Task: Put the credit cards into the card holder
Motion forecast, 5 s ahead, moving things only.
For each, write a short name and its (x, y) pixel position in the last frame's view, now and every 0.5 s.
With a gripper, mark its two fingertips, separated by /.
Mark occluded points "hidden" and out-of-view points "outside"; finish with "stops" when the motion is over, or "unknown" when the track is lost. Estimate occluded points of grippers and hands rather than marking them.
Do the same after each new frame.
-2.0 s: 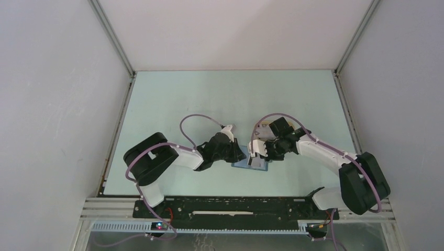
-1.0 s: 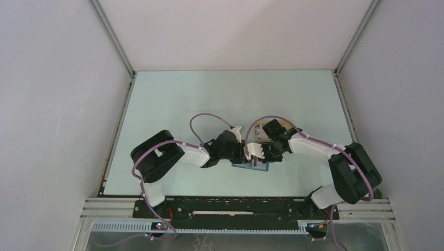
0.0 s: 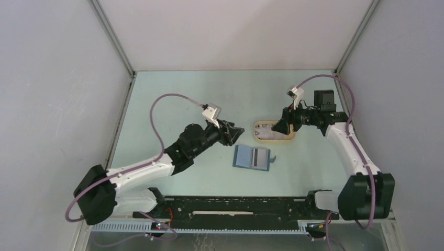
robot's left gripper: (234, 124)/(243, 129) (233, 98)/(248, 106) (244, 115)/(256, 121) (246, 125)/(255, 128) (249, 127)/(257, 129) stops
robot's right gripper: (272, 128)/(279, 122) (273, 126)/(279, 126) (274, 127)/(285, 129) (273, 126)/(285, 129) (271, 126)/(281, 129) (269, 125)/(277, 129) (269, 123)/(275, 127) (267, 122)/(272, 126) (267, 122)/(272, 126) (263, 129)/(268, 131) (267, 129)/(272, 131)

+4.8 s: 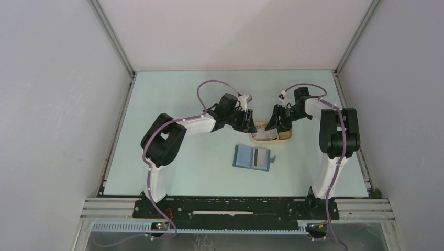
black credit card: (277, 132) (279, 132) (282, 132) (283, 130) (284, 128) (288, 124) (283, 121) (272, 127) (265, 132) stops
robot's left gripper: (251, 130)/(257, 132) (251, 130)/(257, 132) (251, 130)/(257, 132) (251, 130)/(257, 132) (251, 130)/(257, 132) (250, 127)/(258, 130) (245, 123)/(253, 129) (252, 131)/(255, 141) (261, 137)/(263, 144) (265, 139)/(265, 139) (265, 139)/(265, 139)
robot's right gripper: (266, 129)/(271, 132) (267, 130)/(272, 133) (273, 128)/(277, 131) (277, 127)/(279, 128) (282, 128)/(282, 128) (288, 121)/(288, 121) (282, 118)/(282, 118) (267, 125)/(267, 125) (260, 131)/(260, 131) (259, 131)/(259, 131) (263, 132)/(263, 126)

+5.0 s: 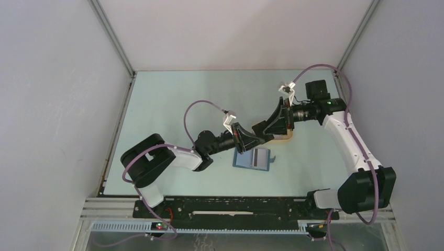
black credit card: (263, 132) (264, 134) (264, 136) (267, 139) (270, 142) hidden hidden hidden hidden hidden hidden
robot's left gripper: (265, 140)/(265, 140) (265, 142)/(265, 142) (265, 143)/(265, 143) (251, 140)/(254, 144) (237, 141)/(241, 143) (241, 142)/(245, 143) (240, 133)/(244, 134) (240, 134)/(243, 134) (239, 135)/(242, 136) (237, 133)/(241, 134) (238, 135)/(246, 142)
robot's right gripper: (264, 131)/(264, 126) (264, 130)/(264, 125) (263, 128)/(263, 128) (267, 126)/(267, 126) (268, 133)/(268, 133) (274, 143)/(274, 143) (277, 147)/(277, 147) (277, 142)/(277, 142) (280, 135)/(280, 135) (282, 133)/(282, 133) (280, 127)/(280, 127)

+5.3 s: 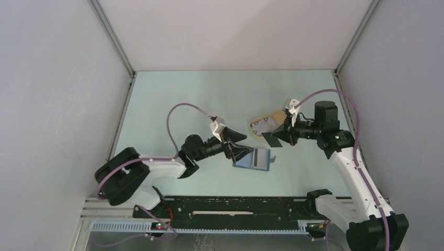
black credit card: (272, 139) (266, 145) (266, 146) (259, 152) (255, 158) (255, 159) (255, 158) (256, 154) stops
robot's left gripper: (247, 136)/(253, 148) (261, 138)/(263, 150) (265, 146)/(265, 146) (258, 153)/(258, 153) (254, 159)/(254, 159) (254, 160)/(254, 160) (250, 151)/(252, 157) (222, 139)/(233, 147) (230, 150)/(234, 151) (237, 156)/(238, 156) (234, 159)/(235, 159)
robot's right gripper: (271, 134)/(271, 134) (267, 137)/(267, 137) (266, 138)/(266, 138) (266, 145)/(268, 137) (260, 156)/(260, 148) (258, 156)/(258, 154) (259, 154)/(259, 154) (261, 147)/(261, 147) (265, 146)/(265, 146) (264, 148)/(264, 148) (263, 149)/(263, 149)

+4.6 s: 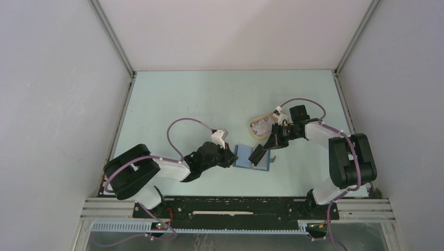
black credit card: (257, 155) (257, 155) (257, 153) (257, 152) (257, 152) (255, 153) (253, 155) (251, 157) (248, 157) stops
robot's right gripper: (263, 149)/(263, 149) (263, 149)/(263, 149) (264, 144)/(264, 144) (263, 146)/(263, 146) (263, 146)/(263, 146) (262, 148)/(262, 148) (259, 149)/(259, 149) (256, 151)/(256, 151) (253, 151)/(253, 151) (251, 150)/(251, 150) (249, 149)/(249, 149)

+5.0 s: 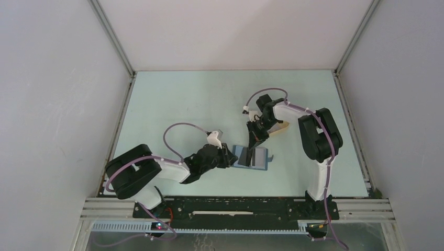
robot's left gripper: (233, 157)/(237, 157) (232, 156)/(235, 156) (233, 156)/(236, 156) (248, 157)/(252, 158) (257, 156)/(261, 157) (253, 155)/(258, 155) (249, 155)/(254, 155) (245, 154)/(251, 155) (221, 140)/(237, 146) (212, 150)/(228, 153) (214, 160)/(227, 158)
robot's right gripper: (249, 149)/(249, 149) (248, 149)/(248, 149) (248, 149)/(248, 149) (248, 149)/(248, 149) (248, 149)/(248, 149) (248, 149)/(248, 149) (247, 148)/(250, 147) (249, 142)/(252, 141) (264, 130)/(267, 125) (263, 164)/(262, 156) (265, 157)/(265, 157)

